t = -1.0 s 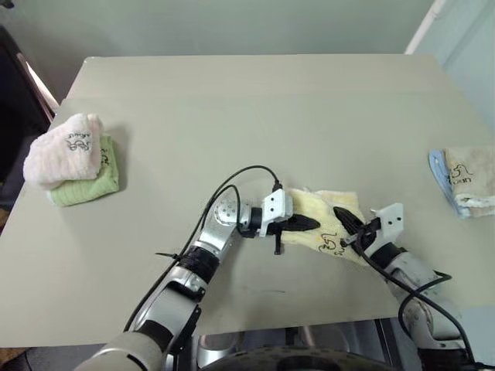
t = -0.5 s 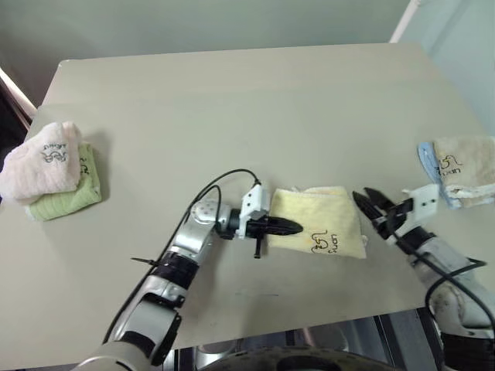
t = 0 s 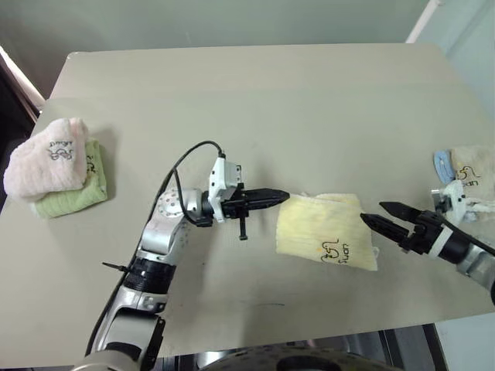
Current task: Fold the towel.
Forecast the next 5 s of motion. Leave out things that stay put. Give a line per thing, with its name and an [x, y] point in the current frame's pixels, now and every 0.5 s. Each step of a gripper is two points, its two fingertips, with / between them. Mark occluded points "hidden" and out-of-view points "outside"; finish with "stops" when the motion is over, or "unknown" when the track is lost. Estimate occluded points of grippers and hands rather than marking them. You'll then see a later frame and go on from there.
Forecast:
yellow towel: [325, 230] [321, 227] [316, 224] [316, 224] [313, 220] [374, 147] [481, 119] [492, 163] stops
left gripper: [290, 195]/[288, 197] [278, 201]/[277, 203] [278, 202]/[276, 204] [274, 201]/[272, 203] [270, 202]/[268, 205] [274, 194]/[272, 196] [287, 188]/[285, 191] [291, 188]/[290, 190] stops
right gripper: [360, 215]/[379, 203] [351, 232]/[366, 222] [329, 231]/[345, 219] [331, 230]/[335, 230] [329, 223]/[333, 223] [364, 162]/[366, 164] outside outside outside outside outside

